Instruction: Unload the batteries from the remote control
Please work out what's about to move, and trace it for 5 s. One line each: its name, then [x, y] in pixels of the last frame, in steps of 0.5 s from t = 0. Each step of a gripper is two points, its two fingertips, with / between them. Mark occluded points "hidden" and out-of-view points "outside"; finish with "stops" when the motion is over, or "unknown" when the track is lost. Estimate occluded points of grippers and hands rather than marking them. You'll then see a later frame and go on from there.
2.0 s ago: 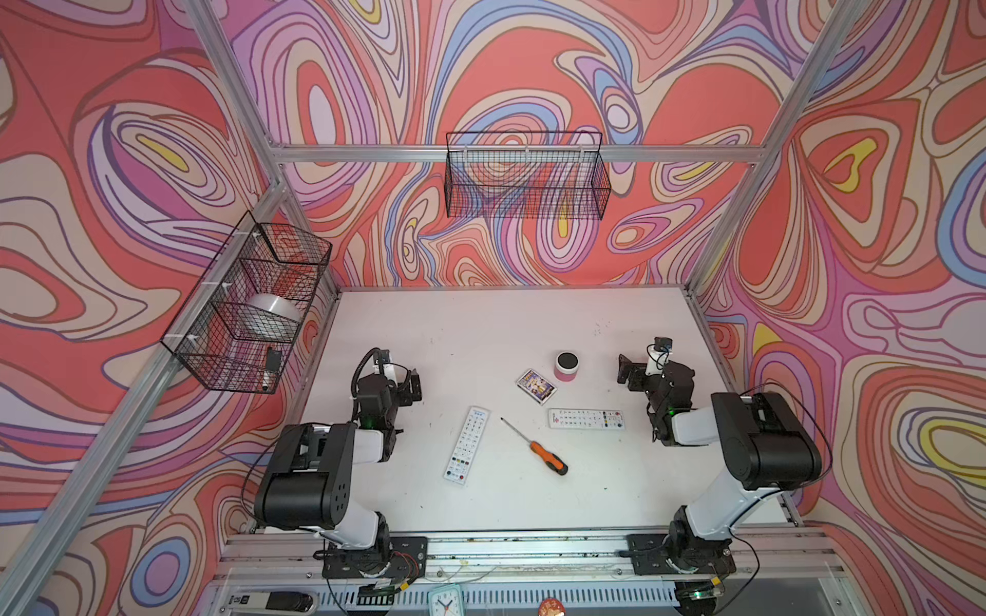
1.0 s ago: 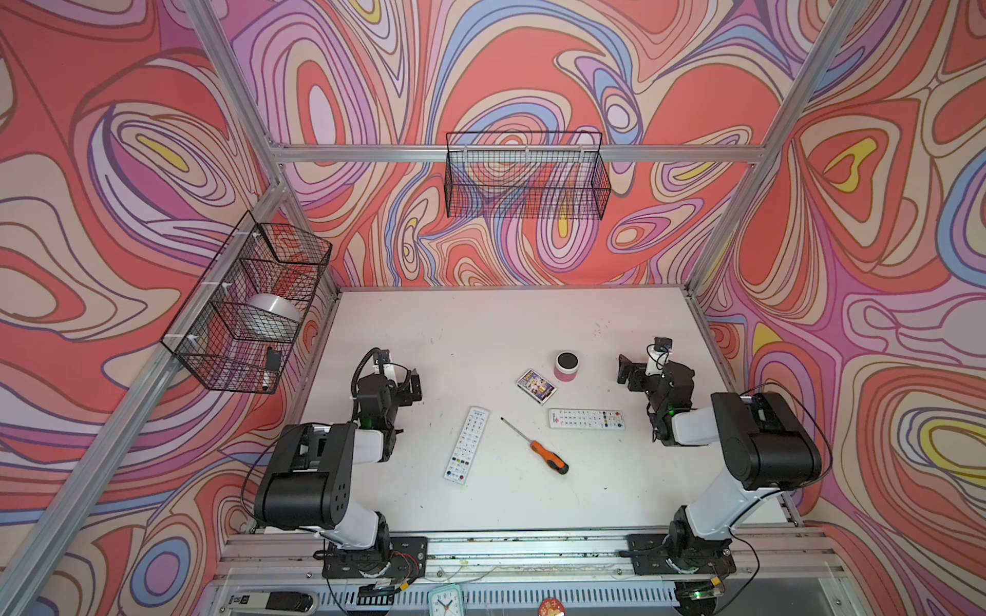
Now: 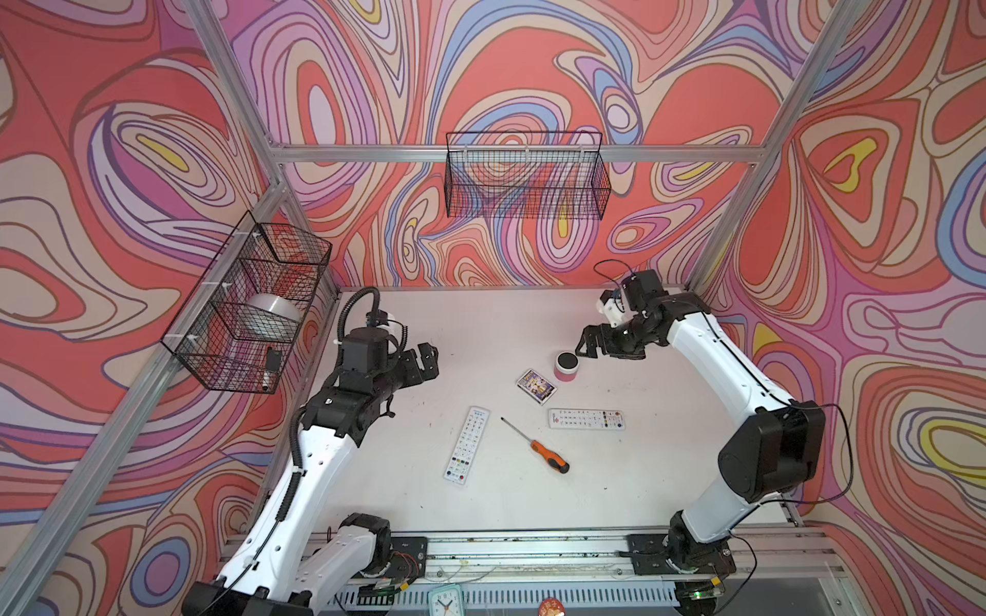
white remote control with coloured buttons: [585, 419] [585, 419] [585, 419] [585, 419] [585, 418] [585, 412] [567, 377] [536, 322] [527, 295] stops
robot's left gripper: [396, 361]/[435, 351] [414, 380]/[452, 372] [413, 386]/[451, 377] [416, 386]/[453, 376] [418, 384]/[455, 373] [419, 382]/[455, 370] [428, 379]/[462, 366] [477, 340]/[490, 324] [506, 330]/[514, 320] [519, 332]/[529, 324] [524, 329]/[529, 326]
robot's right gripper: [576, 353]/[609, 355] [583, 408]/[599, 378] [571, 425]/[580, 394] [567, 426]/[575, 395] [566, 429]/[571, 401] [563, 420]/[566, 403] [542, 367]/[551, 353] [528, 295]/[533, 290] [530, 262]/[530, 261] stops

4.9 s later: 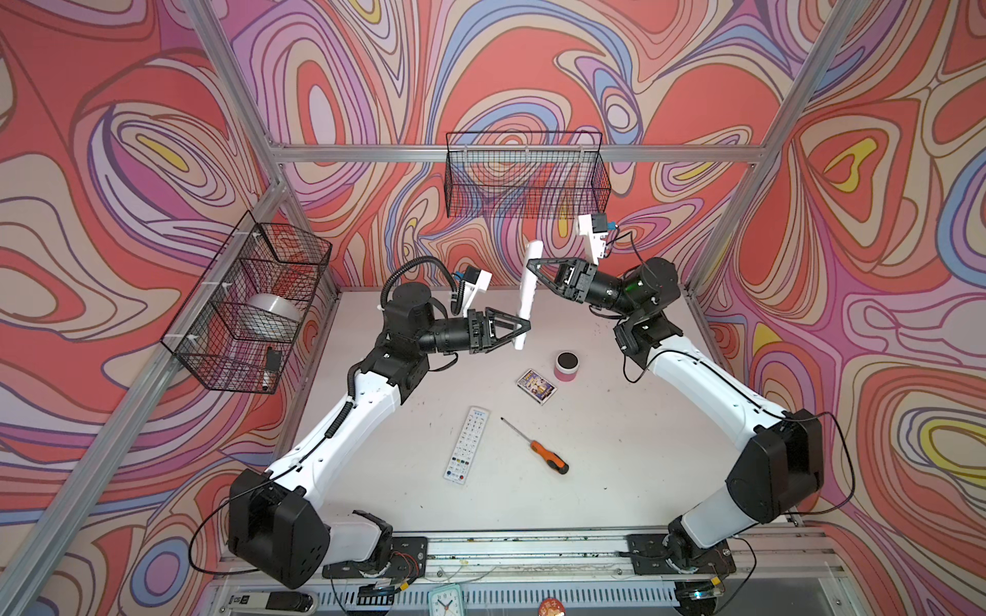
white remote control with coloured buttons: [527, 294] [527, 302] [501, 331] [504, 349] [506, 349] [508, 348] [512, 349] [515, 350] [515, 343] [515, 313] [513, 303]
robot's left gripper: [523, 331]/[529, 326] [522, 334]/[529, 331] [478, 358]/[495, 361] [476, 371]/[493, 381] [482, 369]/[500, 379] [484, 369]/[502, 380] [488, 369]/[505, 380] [488, 370]/[506, 381] [475, 355]/[508, 365] [480, 331]/[487, 308] [497, 314]/[499, 299]
robot's right gripper: [528, 263]/[526, 263] [524, 271]/[522, 275] [545, 262]/[559, 267] [528, 308]/[544, 321] [520, 320]/[531, 335] [511, 321]/[519, 334] [512, 322]/[519, 332] [516, 327]/[519, 332] [521, 316]/[524, 321] [535, 284]/[536, 290] [533, 278]/[534, 285]

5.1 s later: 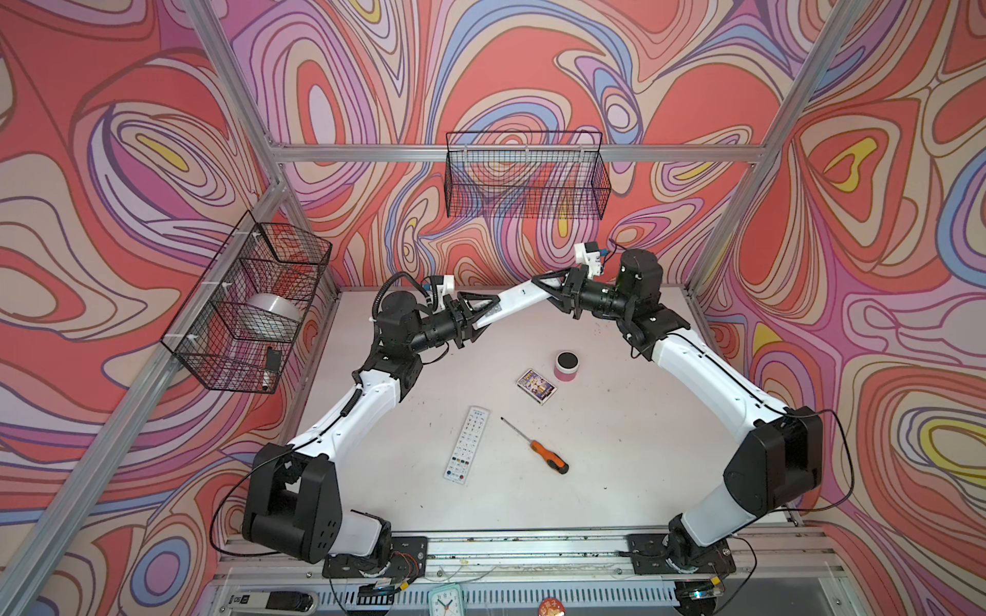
white remote control with coloured buttons: [513, 302] [518, 300] [507, 336] [495, 397] [500, 403] stops
robot's left gripper: [498, 313]/[499, 299] [498, 307]/[498, 302] [489, 335]/[492, 331] [481, 389]/[485, 386] [485, 393]/[490, 390] stops
robot's right gripper: [534, 278]/[535, 285] [537, 281]/[539, 288] [555, 306]/[582, 320] [510, 374]/[543, 383] [509, 391]/[540, 401] [507, 397]/[536, 408] [512, 403]/[538, 414] [513, 403]/[539, 414] [513, 403]/[538, 414] [512, 403]/[537, 414] [517, 401]/[547, 407]

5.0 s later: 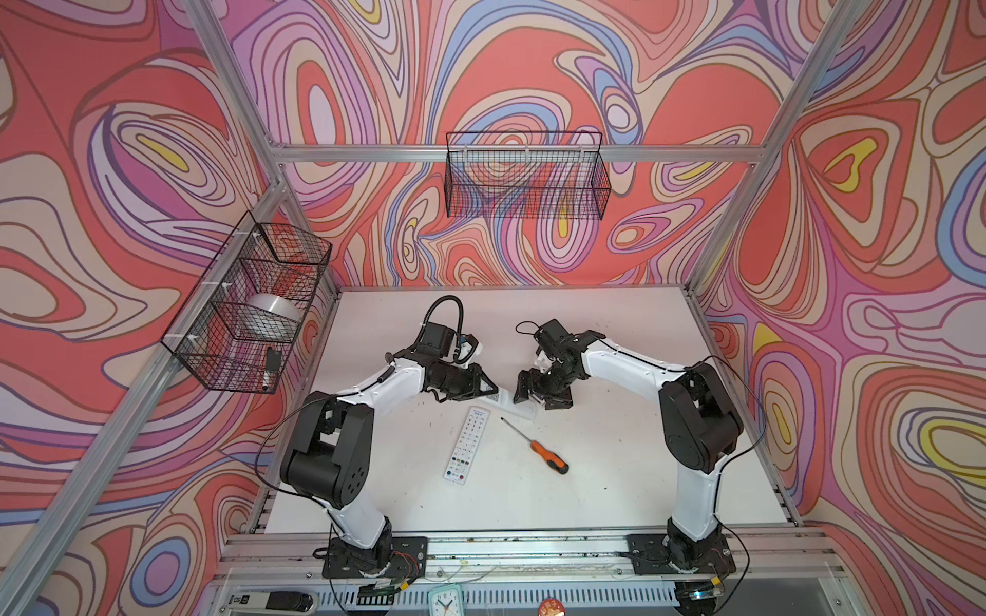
robot's right gripper: [517, 401]/[547, 407] [535, 399]/[569, 403] [508, 396]/[535, 408] [508, 395]/[533, 407] [511, 397]/[533, 407] [515, 399]/[537, 410] [511, 396]/[531, 408] [512, 400]/[533, 411] [512, 400]/[535, 409] [537, 411]/[567, 412] [504, 402]/[531, 411]

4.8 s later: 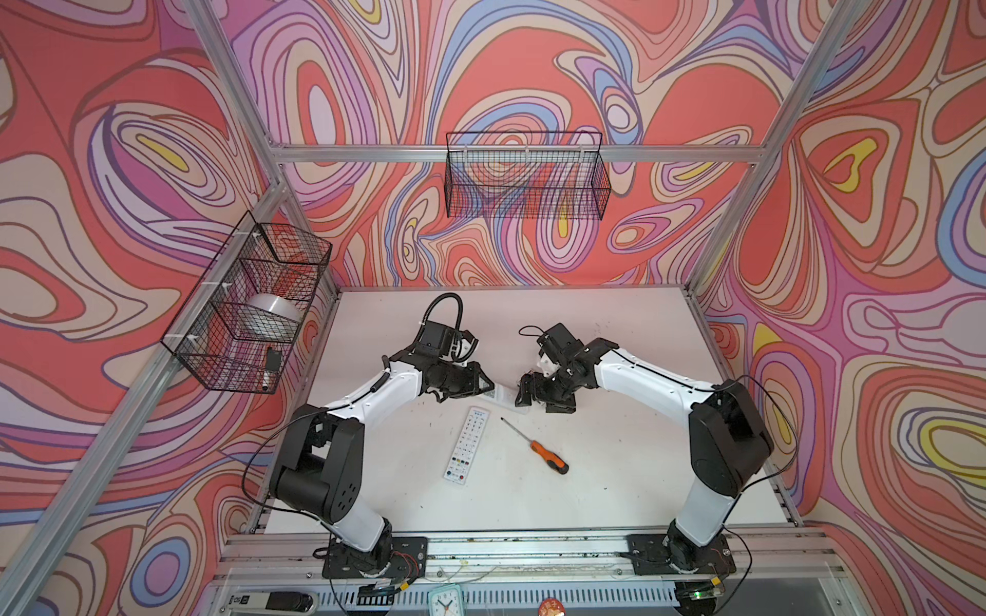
robot's right gripper: [517, 404]/[546, 410] [502, 395]/[526, 406] [504, 394]/[521, 403] [511, 395]/[527, 404] [507, 392]/[522, 401] [508, 397]/[523, 405] [507, 393]/[524, 399] [533, 398]/[555, 399] [510, 397]/[532, 403] [503, 390]/[524, 397] [505, 392]/[523, 399]

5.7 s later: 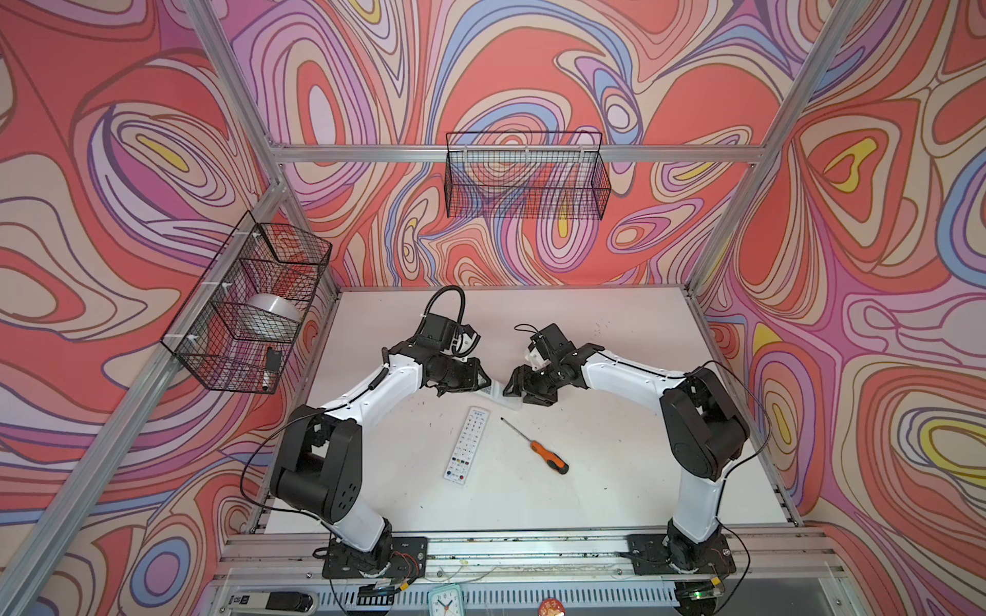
robot's right gripper: [504, 394]/[523, 400] [506, 392]/[531, 395] [528, 400]/[557, 399] [509, 391]/[532, 404] [500, 380]/[524, 395] [502, 387]/[525, 400] [502, 391]/[524, 404] [500, 388]/[521, 400] [501, 388]/[520, 399] [500, 388]/[516, 396] [510, 387]/[529, 392]

